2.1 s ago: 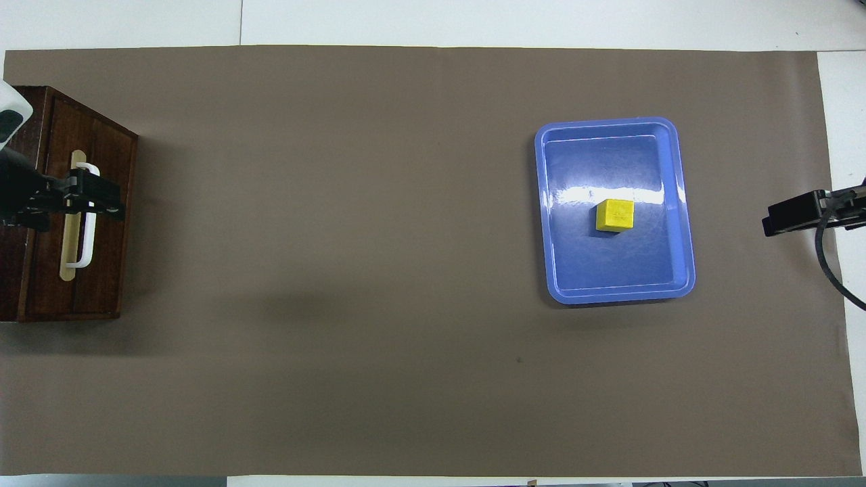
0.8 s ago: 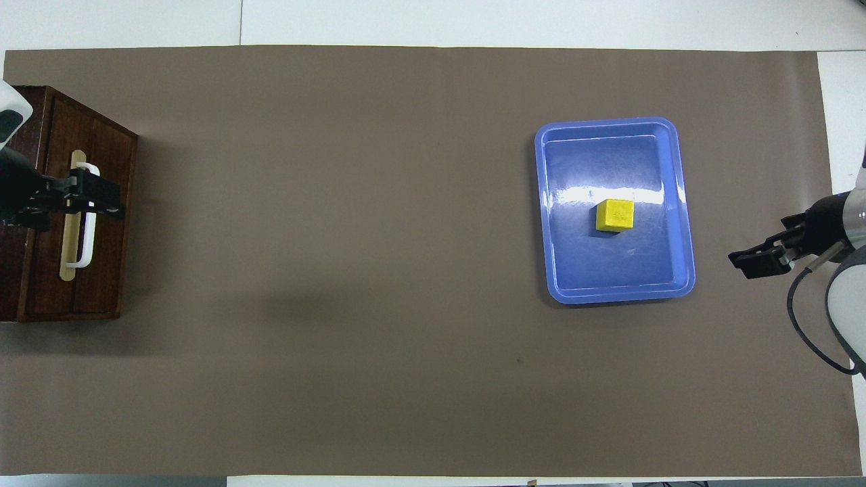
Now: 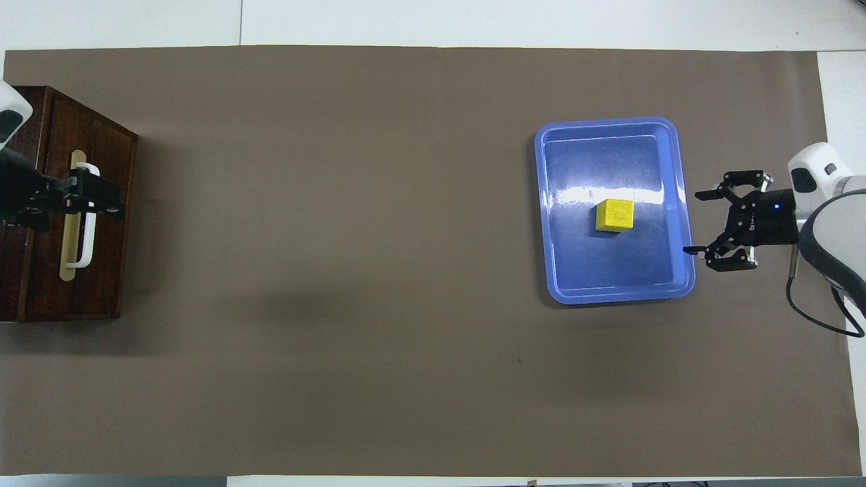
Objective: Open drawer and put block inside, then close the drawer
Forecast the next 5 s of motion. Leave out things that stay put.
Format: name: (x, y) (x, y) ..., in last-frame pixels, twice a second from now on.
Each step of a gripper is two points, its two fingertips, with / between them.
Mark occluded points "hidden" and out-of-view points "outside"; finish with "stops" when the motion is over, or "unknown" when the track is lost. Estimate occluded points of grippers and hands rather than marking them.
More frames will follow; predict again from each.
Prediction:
yellow block: (614, 215) (614, 215) (614, 215) (614, 215) (614, 215) (605, 208) (576, 200) (511, 207) (439, 217) (391, 226) (376, 231)
wooden drawer with white handle: (65, 212) (65, 212) (65, 212) (65, 212) (65, 212) (71, 211) (88, 209) (100, 211) stops
robot's left gripper: (116, 212)/(45, 223) (116, 212)/(45, 223) (114, 192)/(41, 198) (137, 198)/(71, 193) (133, 202)/(68, 194) (153, 213)/(93, 203) (226, 213)/(170, 203) (237, 216)/(181, 207) (230, 201)/(167, 207) (267, 187)/(231, 236) (314, 187)/(303, 246)
robot's right gripper: (698, 198)/(687, 248) (649, 200)/(646, 249) (631, 195)/(631, 243) (623, 196)/(624, 243) (617, 204)/(617, 233) (612, 193)/(613, 221) (591, 179)/(592, 210) (512, 189)/(514, 222) (442, 198)/(443, 233) (397, 208)/(398, 243) (382, 210)/(383, 246)

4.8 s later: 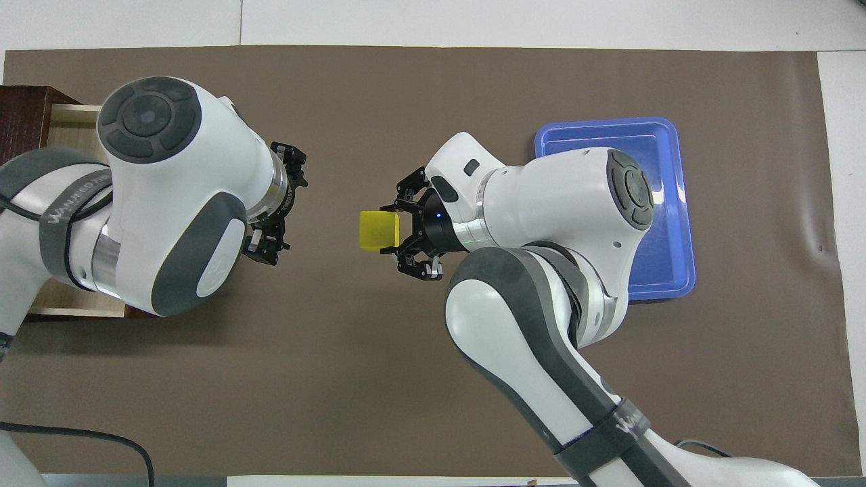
yellow block: (379, 230) (370, 234) (375, 229) (376, 227) (375, 227) (375, 227) (374, 226) (355, 215) (227, 191) (116, 188) (106, 214)
robot's left gripper: (298, 184)/(282, 242) (339, 182)/(334, 243) (352, 180)/(347, 241) (379, 197)/(371, 255) (372, 202)/(366, 256) (368, 205)/(363, 251) (366, 210)/(363, 245) (358, 205)/(356, 240) (224, 173)/(221, 211) (88, 168)/(86, 205) (97, 202)/(95, 234)
robot's right gripper: (385, 211)/(385, 247) (376, 215)/(377, 252) (381, 210)/(381, 246) (378, 210)/(378, 246) (379, 209)/(378, 245) (379, 209)/(379, 246) (379, 208)/(378, 244) (382, 198)/(379, 254) (386, 194)/(382, 256) (469, 170)/(460, 230) (582, 169)/(556, 223)

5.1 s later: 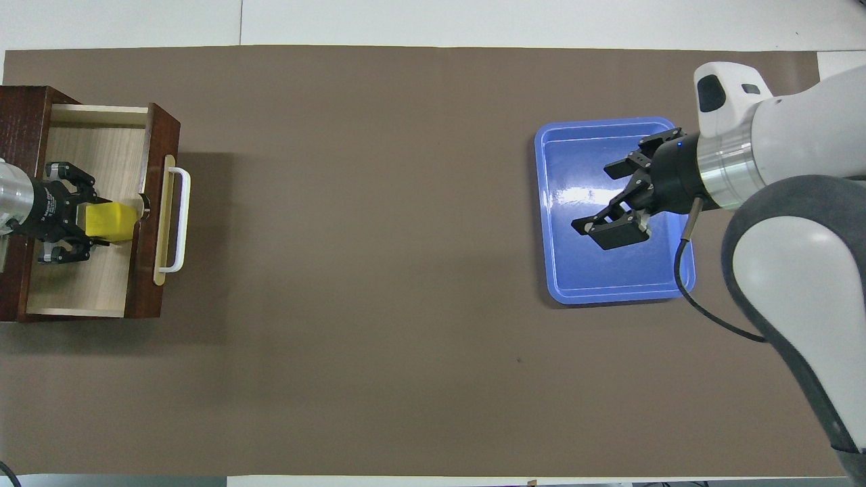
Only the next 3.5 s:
yellow block: (110, 222) (110, 222) (107, 222) (89, 222) hidden hidden hidden hidden
wooden drawer with white handle: (100, 211) (100, 211) (99, 211) (80, 212) (65, 212) stops
robot's left gripper: (102, 204)/(100, 240) (99, 164)/(95, 224) (175, 182)/(163, 236) (109, 176)/(106, 231) (61, 178)/(54, 234) (72, 171)/(26, 223) (117, 205)/(48, 226) (120, 219)/(48, 226)
robot's right gripper: (608, 173)/(578, 224) (726, 197)/(679, 232) (819, 235)/(746, 244) (836, 233)/(758, 236) stops

